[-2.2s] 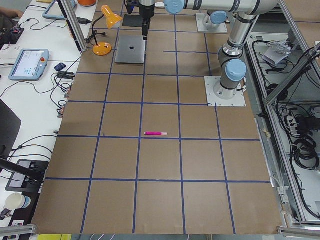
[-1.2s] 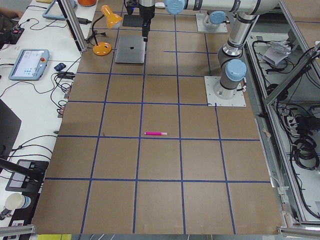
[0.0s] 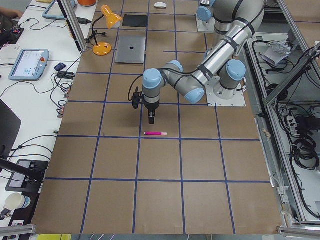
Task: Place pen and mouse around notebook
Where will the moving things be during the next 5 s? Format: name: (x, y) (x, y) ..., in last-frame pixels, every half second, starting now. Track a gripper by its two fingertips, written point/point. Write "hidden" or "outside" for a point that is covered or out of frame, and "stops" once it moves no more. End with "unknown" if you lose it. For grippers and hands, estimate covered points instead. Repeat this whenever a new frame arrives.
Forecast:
pink pen: (155, 134) (155, 134) (155, 134) (155, 134) (156, 130) (156, 123) (157, 96) (158, 71) (158, 55) (157, 50) (156, 49)
white computer mouse: (161, 5) (161, 5) (161, 5) (161, 5) (159, 3) (156, 0) (144, 3) (137, 8) (135, 15) (136, 17) (136, 18)
robot's left gripper: (152, 123)/(153, 110) (154, 140)/(155, 127) (157, 140)/(155, 127) (157, 139)/(155, 128) (157, 135)/(156, 132) (156, 125)/(156, 123) (158, 99)/(157, 96) (160, 72)/(159, 71) (159, 54)/(157, 53) (159, 49)/(158, 49) (158, 50)/(156, 50)
robot's right gripper: outside (160, 5)/(160, 0) (160, 8)/(160, 3) (161, 9)/(161, 4) (161, 9)/(161, 5) (156, 3)/outside (143, 2)/outside (136, 13)/(137, 10) (135, 19)/(136, 15) (136, 21)/(137, 17) (136, 22)/(137, 18)

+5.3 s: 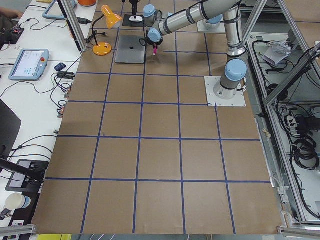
robot's left gripper: (157, 49)/(155, 49) (157, 49)/(155, 49) (160, 51)/(156, 51) (161, 48)/(150, 47) (158, 47)/(148, 43) (156, 48)/(149, 41) (154, 46)/(151, 37) (152, 40)/(152, 30) (151, 40)/(152, 30) (149, 43)/(149, 33) (149, 45)/(148, 35)
robot's right gripper: (136, 20)/(137, 14) (134, 5)/outside outside outside stops

